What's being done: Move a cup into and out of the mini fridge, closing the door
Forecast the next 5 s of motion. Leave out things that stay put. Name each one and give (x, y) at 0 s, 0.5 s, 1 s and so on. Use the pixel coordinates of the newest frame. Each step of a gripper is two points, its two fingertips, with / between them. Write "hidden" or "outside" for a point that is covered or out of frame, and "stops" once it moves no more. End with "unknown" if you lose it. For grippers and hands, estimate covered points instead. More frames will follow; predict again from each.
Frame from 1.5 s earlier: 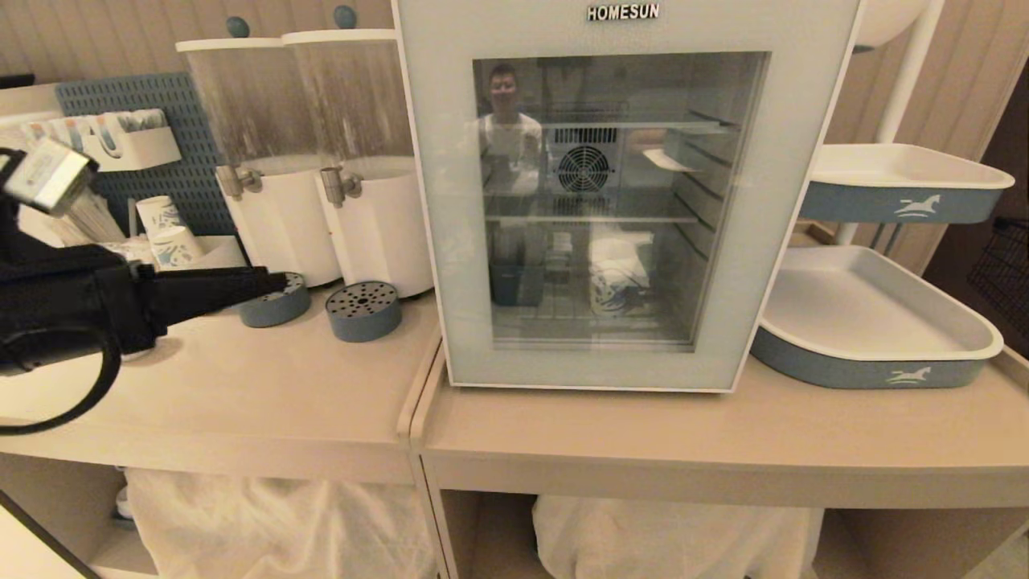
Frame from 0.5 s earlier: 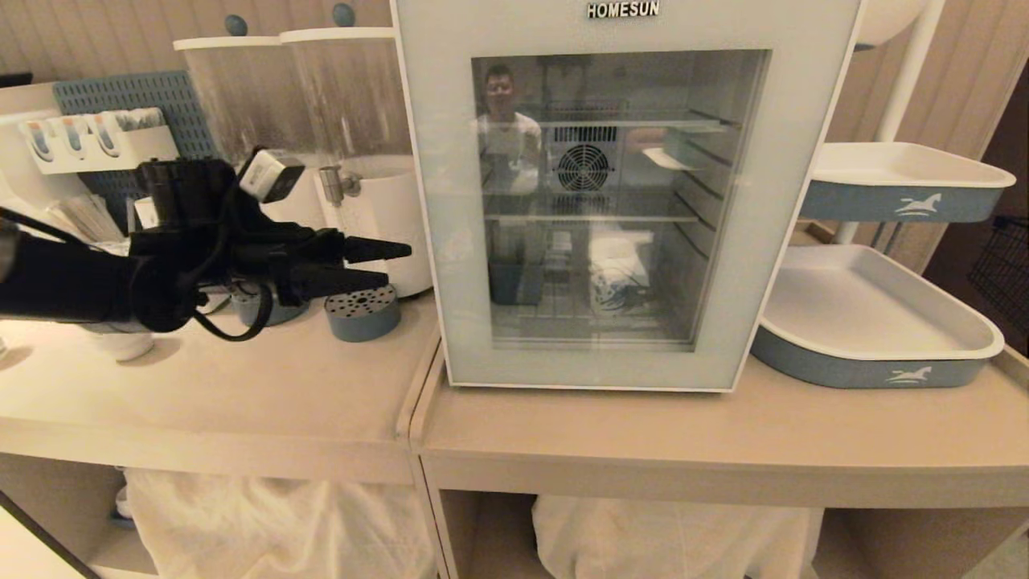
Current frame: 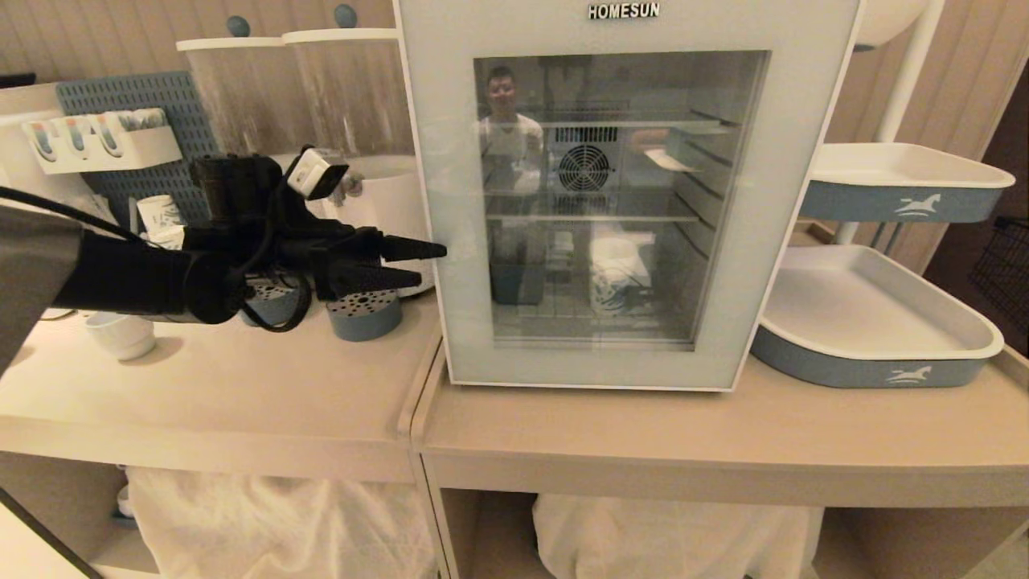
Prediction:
mini fridge glass door: (611, 190) (611, 190) (611, 190) (611, 190) (612, 197) (620, 210) (660, 246) (731, 262) (801, 277) (864, 290) (889, 292)
robot's left gripper: (440, 245)/(418, 271) (405, 254)/(383, 280) (406, 243)/(384, 270) (436, 245)/(421, 271) (440, 258)/(423, 279) (450, 286)/(416, 313) (519, 381)/(487, 494) (576, 512)/outside (534, 408)/(586, 528) (605, 355)/(685, 399) (699, 413)/(813, 484)

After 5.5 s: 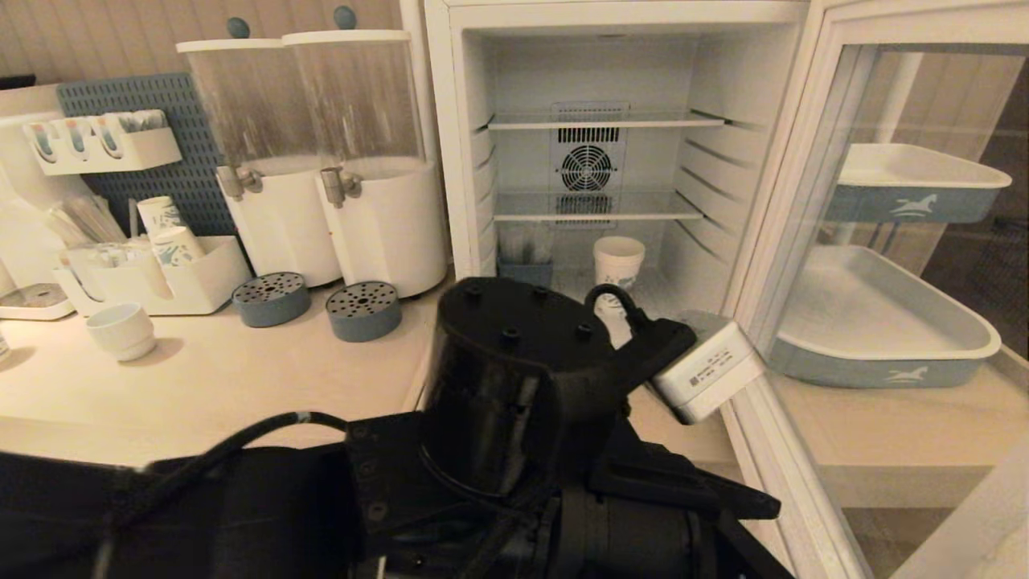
mini fridge glass door: (897, 289) (898, 288) (898, 287) (899, 286) (899, 286) (899, 286) (899, 286) (884, 286) (867, 281) (856, 271) (900, 267)
white paper cup with blue print: (617, 273) (617, 273) (617, 273) (617, 273) (617, 273) (617, 273) (617, 273) (613, 265) (610, 254) (611, 243) (662, 241)
robot's left gripper: (774, 500)/outside (571, 400)/(769, 519) (331, 393)/(389, 404) (195, 466)/(198, 466) outside outside outside stops

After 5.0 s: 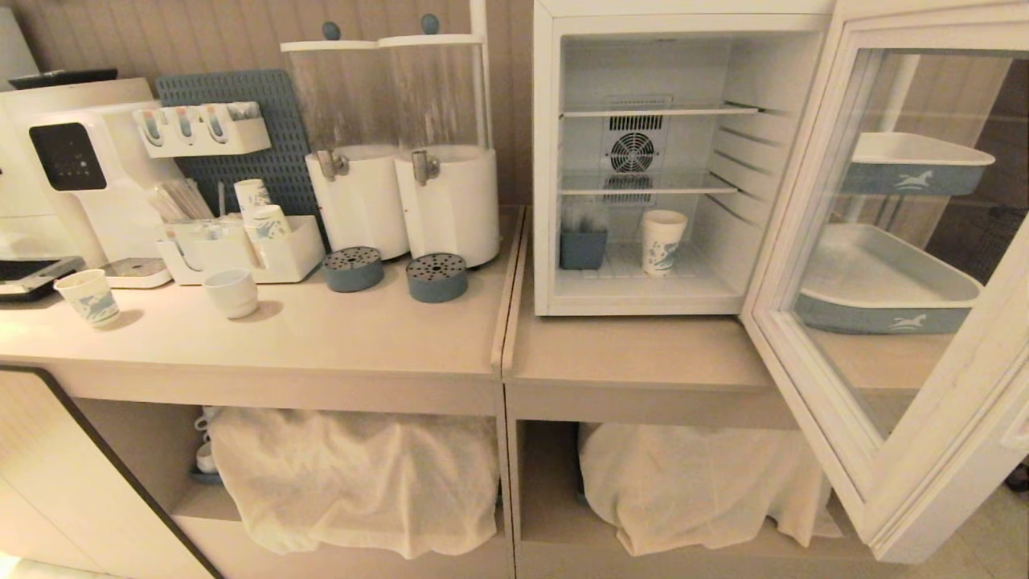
mini fridge glass door: (900, 267) (934, 261) (946, 255) (958, 249) (968, 244) (972, 254) (986, 293) (994, 330) stops
white paper cup with blue print: (662, 241) (715, 240) (743, 239) (769, 239) (791, 238) (798, 243) (821, 258) (838, 268) stops
robot's right gripper: outside outside outside outside outside outside outside outside outside (866, 307)/(962, 320) (813, 276)/(894, 281)

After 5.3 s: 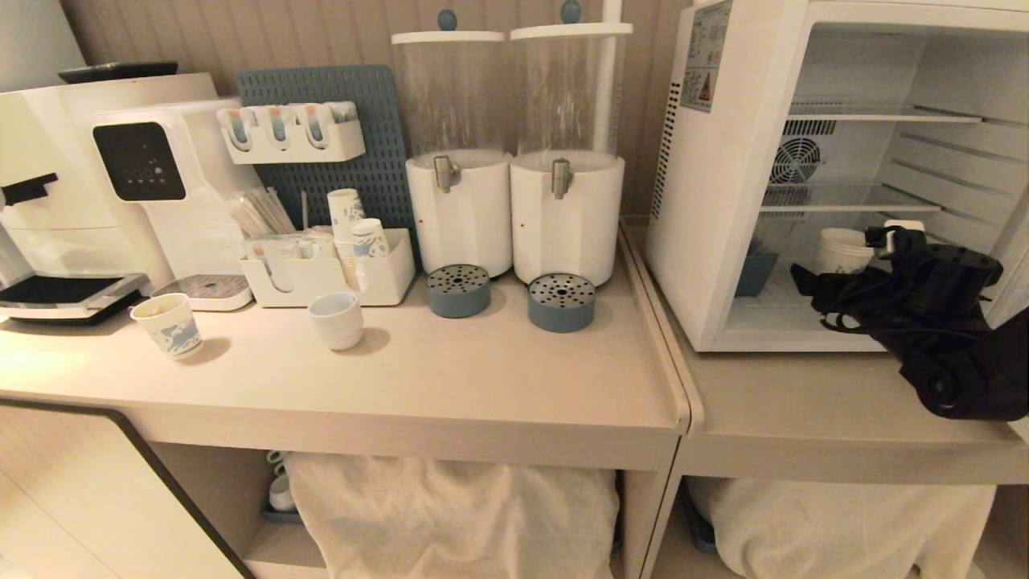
white paper cup with blue print: (839, 267) (839, 267) (839, 267) (840, 265) (850, 269) (864, 276) (878, 284) (938, 290) hidden hidden hidden
robot's right gripper: (795, 275)/(869, 278) (803, 282)/(874, 287) (793, 280)/(861, 283) (788, 275)/(853, 278) (798, 285)/(833, 286) (799, 300)/(835, 301) (823, 308)/(862, 309) (852, 319)/(895, 319) (955, 335)/(989, 334) (822, 414)/outside outside

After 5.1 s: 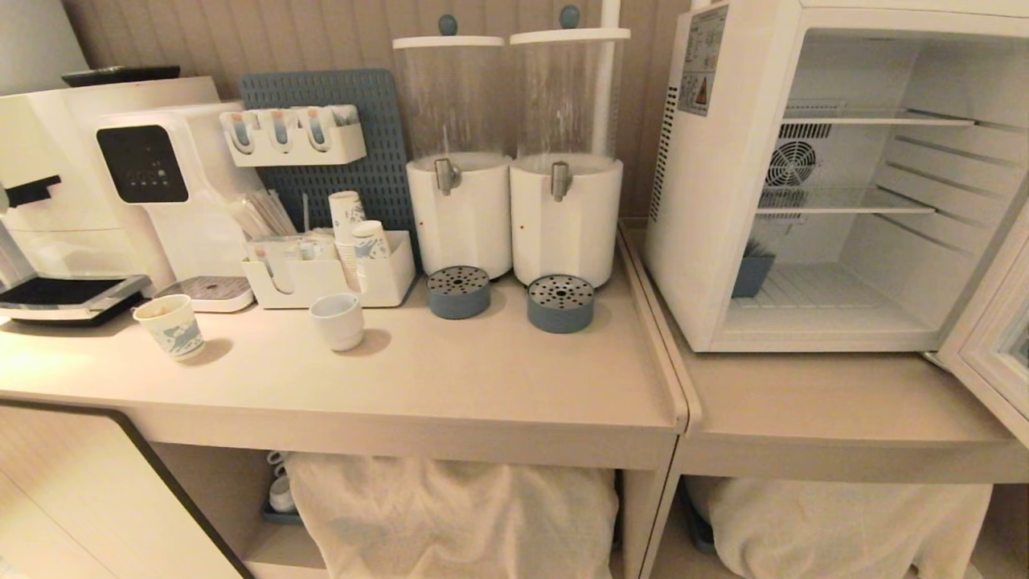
mini fridge glass door: (995, 330) (995, 330) (995, 330) (998, 333) (1013, 351) hidden hidden hidden hidden hidden hidden

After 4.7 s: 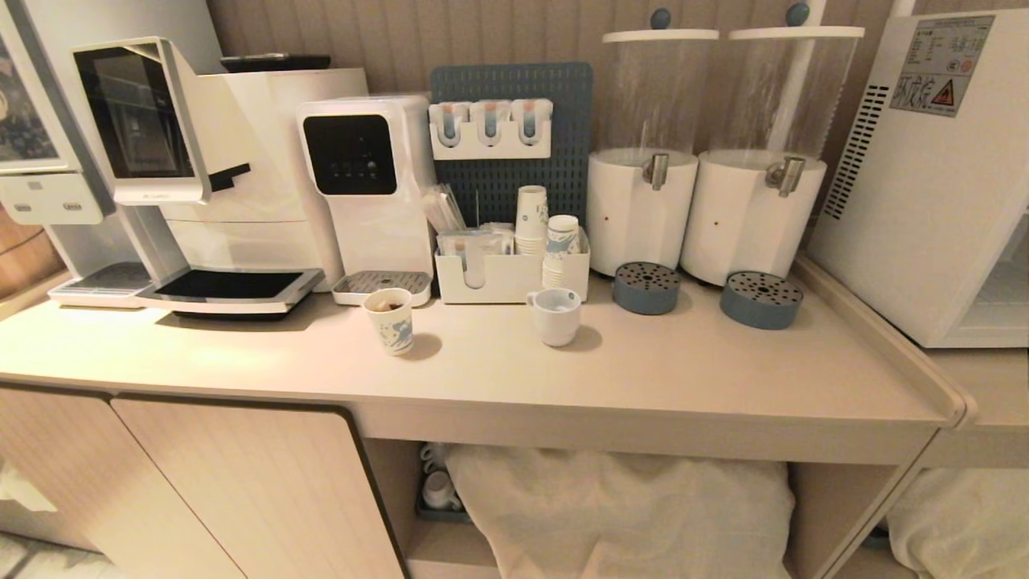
white paper cup with blue print: hidden hidden hidden (896, 341) (781, 324) (758, 333) (766, 339) (780, 344) stops
robot's right gripper: outside outside (945, 377)/(978, 377) (813, 385)/(832, 371) (734, 337)/(765, 326) (720, 366)/(750, 358) (734, 382)/(765, 376) (743, 392)/(780, 385) (750, 378)/(797, 375) (807, 371)/(847, 367) (939, 393)/(941, 393)

